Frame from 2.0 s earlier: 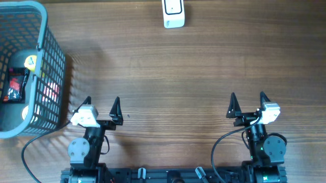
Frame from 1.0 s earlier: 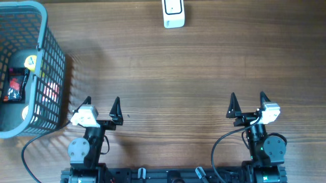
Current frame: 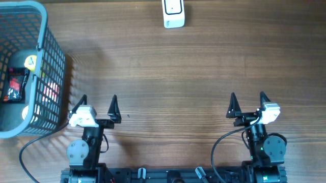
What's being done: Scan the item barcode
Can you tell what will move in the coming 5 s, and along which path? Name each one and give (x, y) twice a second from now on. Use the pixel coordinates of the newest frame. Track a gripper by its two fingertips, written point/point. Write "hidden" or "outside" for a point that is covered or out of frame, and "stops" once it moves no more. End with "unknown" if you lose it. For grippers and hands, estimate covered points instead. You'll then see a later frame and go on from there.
robot's left gripper: (86, 96)/(113, 96) (75, 71)/(106, 72) (72, 34)/(103, 30) outside/(21, 7) outside/(6, 23) (12, 65)/(24, 41) (27, 75)/(39, 54) (36, 73)/(47, 56) (43, 69)/(52, 55) (44, 68)/(51, 57) (41, 69)/(47, 59)

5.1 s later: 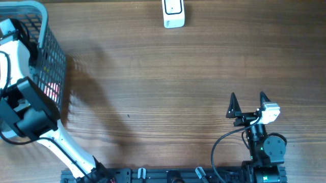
yellow candy bottle: (37, 65) (32, 54) hidden (45, 21) (84, 15) (104, 24) (120, 32) (121, 37) (122, 42) stops
robot's left gripper: (39, 69)/(45, 59) (25, 59)/(31, 47) outside/(5, 25) (33, 9)/outside (61, 9)/outside (92, 16)/(105, 6) (110, 27)/(122, 20) (115, 35)/(126, 29) (117, 43)/(128, 38) (114, 47)/(133, 38) (101, 26)/(124, 12)

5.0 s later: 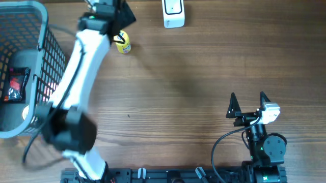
robot's left gripper: (101, 26)/(124, 12) (16, 20)/outside outside (12, 106)/(13, 80) (38, 121)/(39, 98) (39, 120)/(41, 98) (38, 121)/(40, 99) (35, 125)/(36, 102) (37, 122)/(37, 104) stops

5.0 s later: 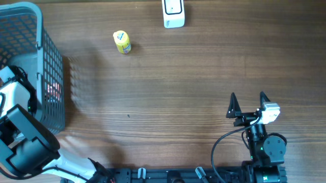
green tin can: hidden hidden hidden hidden hidden (18, 76) (11, 57) (27, 38) (64, 29) (97, 42) (118, 54)
robot's left gripper: (37, 120)/(37, 105) (39, 119)/(39, 103) (32, 113)/(30, 96) (28, 106)/(25, 88) (25, 102)/(23, 83) (16, 87)/(13, 67) (3, 66)/outside (25, 42)/(23, 22) (67, 34)/(70, 14) (102, 46)/(110, 28) (115, 61)/(127, 46)

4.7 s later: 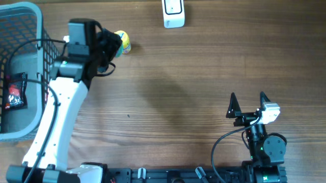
green tin can: (113, 48) (124, 59) (126, 66) (127, 69) (129, 71) stops
robot's left gripper: (108, 55)/(118, 38) (119, 66)/(132, 52) (120, 72)/(131, 60) (121, 76)/(133, 64) (121, 75)/(134, 63) (122, 76)/(135, 63) (115, 67)/(133, 50) (33, 55)/(48, 25) outside outside outside/(7, 60)

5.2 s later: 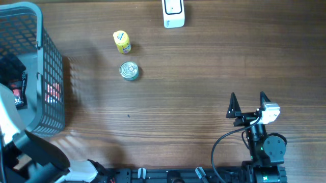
black and red packet: (16, 91) (16, 91) (16, 91) (17, 91) (17, 89) (19, 84) (28, 70) (29, 70) stops
robot's left gripper: outside/(14, 62) (8, 92)/(33, 81) (0, 102)/(25, 90) (8, 98)/(27, 89) (17, 93)/(25, 89) (21, 88)/(23, 87) (35, 70)/(35, 70) (22, 73)/(44, 63) (18, 74)/(39, 62) (28, 71)/(42, 63) (33, 68)/(39, 65)

